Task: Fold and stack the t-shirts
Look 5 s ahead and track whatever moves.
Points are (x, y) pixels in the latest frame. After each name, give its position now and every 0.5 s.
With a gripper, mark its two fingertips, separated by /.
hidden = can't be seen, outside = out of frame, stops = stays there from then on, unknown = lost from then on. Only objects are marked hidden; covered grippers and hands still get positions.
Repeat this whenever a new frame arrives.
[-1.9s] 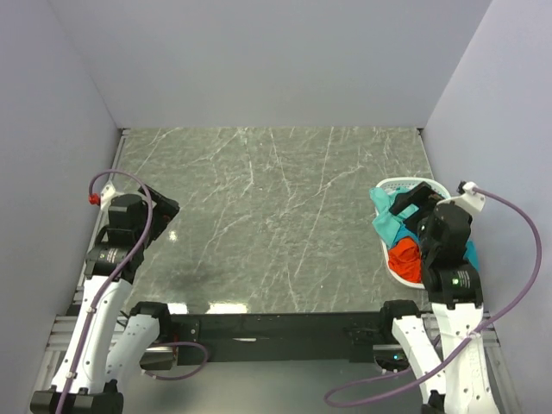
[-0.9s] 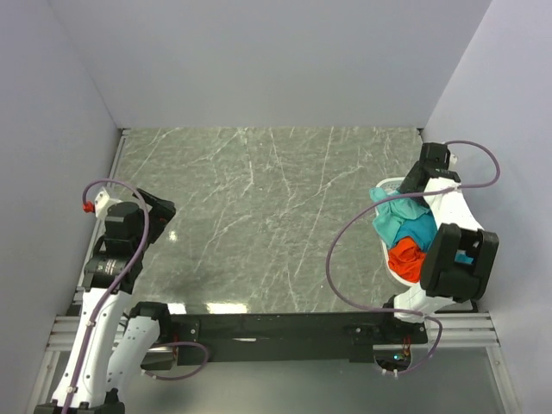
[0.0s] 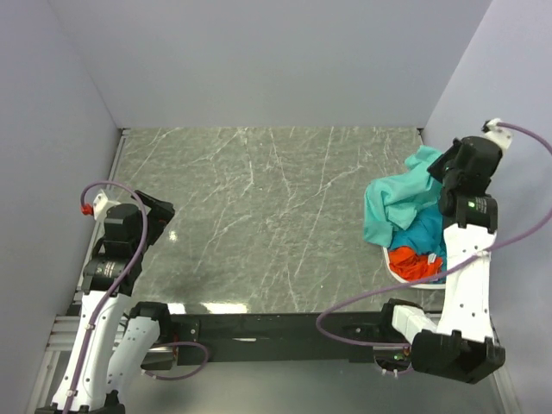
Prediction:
turquoise t-shirt: (404, 195) (422, 158) (343, 159) (276, 201) (258, 232) (263, 233) (263, 233) (260, 235) (260, 222) (260, 209) (271, 194)
robot's left gripper: (152, 229)/(170, 204) (153, 229)/(171, 204) (153, 226)/(171, 202) (162, 231)/(180, 207) (185, 257)/(202, 234) (211, 275)/(230, 255) (224, 266)/(224, 266) (213, 266)/(213, 266) (210, 266)/(210, 266) (201, 223)/(201, 223) (151, 149)/(151, 149)
robot's right gripper: (441, 159)/(441, 159) (457, 101)/(457, 101) (377, 78)/(377, 78) (268, 121)/(268, 121) (314, 187)/(336, 193) (309, 198)/(332, 201) (298, 204)/(318, 201) (291, 210)/(307, 204) (303, 213)/(303, 213) (323, 180)/(323, 180) (384, 141)/(384, 141)

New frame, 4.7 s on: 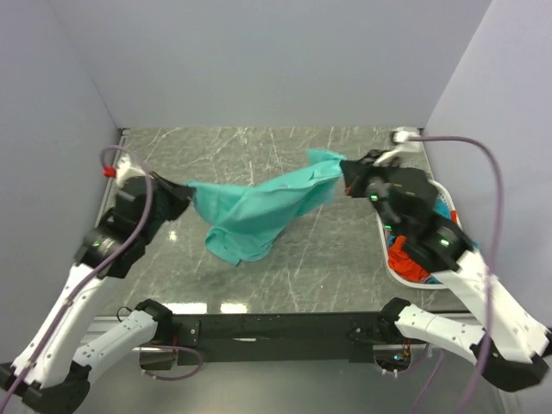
turquoise t-shirt: (260, 205) (276, 189) (260, 156) (249, 152) (254, 200) (258, 218) stops
robot's left gripper: (193, 188)/(193, 188) (141, 142)/(141, 142) (163, 90)/(163, 90) (145, 89)/(145, 89) (170, 251)/(180, 236) (163, 238)/(177, 211) (196, 243)/(213, 221) (196, 250)/(213, 228) (192, 252)/(209, 229) stops
robot's right gripper: (342, 160)/(342, 160) (389, 133)/(389, 133) (338, 79)/(338, 79) (340, 81)/(340, 81) (312, 239)/(318, 240) (306, 221)/(329, 223) (282, 222)/(305, 220) (280, 236)/(293, 234) (291, 234)/(291, 234) (324, 237)/(324, 237) (359, 255)/(359, 255)

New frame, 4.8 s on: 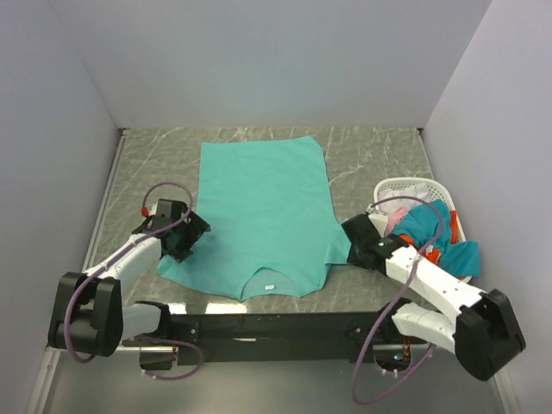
turquoise t-shirt: (258, 221) (257, 226) (256, 225) (256, 218) (257, 221) (257, 227) (259, 233) (255, 232) (245, 224) (240, 216) (240, 216)
robot's left gripper: (191, 252)/(208, 230) (182, 255)/(201, 233) (181, 253)/(199, 230) (182, 228)/(200, 207) (190, 203)/(208, 186) (211, 181)/(231, 166) (204, 226)/(227, 209) (202, 217)/(223, 201) (207, 175)/(227, 160) (195, 154)/(216, 138) (190, 201)/(211, 185)
robot's right gripper: (356, 259)/(356, 259) (359, 244)/(371, 248) (299, 206)/(323, 207) (277, 202)/(299, 203) (268, 262)/(291, 257) (245, 278)/(267, 267) (304, 202)/(328, 207) (306, 215)/(329, 220) (283, 270)/(307, 268) (299, 236)/(326, 239) (295, 181)/(321, 185)

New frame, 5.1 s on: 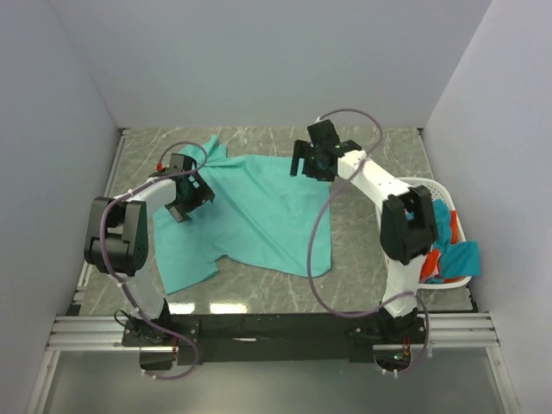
turquoise t-shirt: (240, 216) (240, 220) (236, 237) (236, 237) (236, 232) (244, 213) (248, 201) stops
robot's left gripper: (189, 218)/(211, 202) (189, 229)/(208, 210) (179, 260)/(199, 238) (179, 221)/(199, 201) (185, 208)/(205, 190) (205, 183)/(223, 166) (211, 172)/(229, 155) (197, 223)/(219, 204) (195, 283)/(214, 258) (184, 288)/(193, 262) (184, 268)/(184, 268)
robot's right gripper: (292, 175)/(316, 179) (295, 199)/(318, 202) (307, 214)/(331, 218) (292, 180)/(315, 183) (290, 191)/(313, 192) (313, 171)/(334, 176) (321, 159)/(340, 166) (305, 191)/(329, 193) (310, 212)/(333, 215) (311, 222)/(334, 225) (326, 245)/(350, 249)

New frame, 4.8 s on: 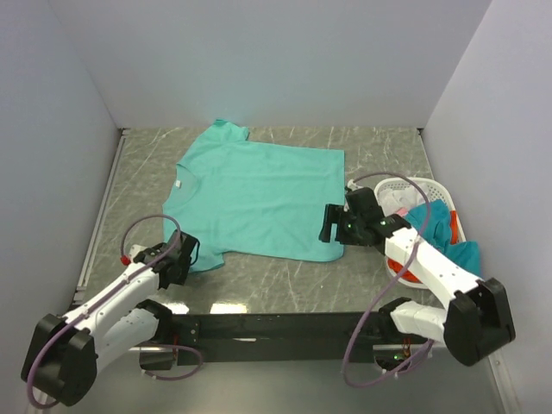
turquoise t-shirt: (248, 201) (248, 201) (250, 201) (254, 202) (256, 203) (256, 203) (256, 203) (258, 203) (262, 200) (264, 194) (264, 191)
robot's left gripper: (181, 275)/(184, 265) (187, 266)/(187, 266) (186, 263)/(186, 263) (183, 266)/(183, 266) (181, 271)/(187, 259) (185, 279)/(193, 264) (190, 265)/(190, 265) (181, 262)/(181, 262) (186, 238)/(186, 238) (195, 202)/(195, 202) (206, 182)/(206, 182)
robot's right gripper: (320, 237)/(344, 240) (329, 259)/(351, 265) (328, 258)/(337, 261) (335, 259)/(335, 259) (334, 264)/(334, 264) (333, 264)/(333, 264) (334, 263)/(334, 263) (337, 264)/(337, 264) (337, 257)/(337, 257) (339, 234)/(339, 234) (340, 222)/(340, 222)

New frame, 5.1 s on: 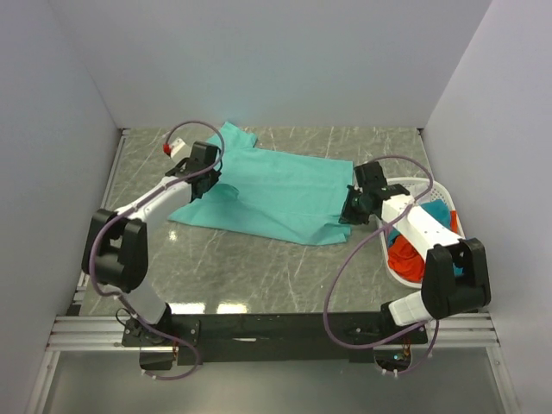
turquoise t-shirt: (264, 191) (263, 189) (263, 189) (263, 189) (263, 189) (263, 189) (261, 189) (260, 191) (262, 191) (264, 200) (266, 226)
robot's left gripper: (210, 178)/(210, 178) (217, 176)/(222, 171) (205, 190)/(225, 172) (200, 205)/(219, 187) (199, 205)/(218, 187) (198, 204)/(216, 186) (195, 208)/(213, 189) (192, 209)/(210, 190) (199, 205)/(217, 186) (199, 219)/(217, 199) (198, 262)/(219, 242)
robot's right gripper: (341, 221)/(341, 221) (341, 208)/(348, 211) (313, 208)/(334, 211) (328, 217)/(345, 221) (336, 220)/(346, 223) (343, 222)/(343, 222) (353, 230)/(353, 230) (338, 220)/(353, 222) (307, 220)/(324, 221) (309, 237)/(326, 239) (320, 255)/(339, 256)

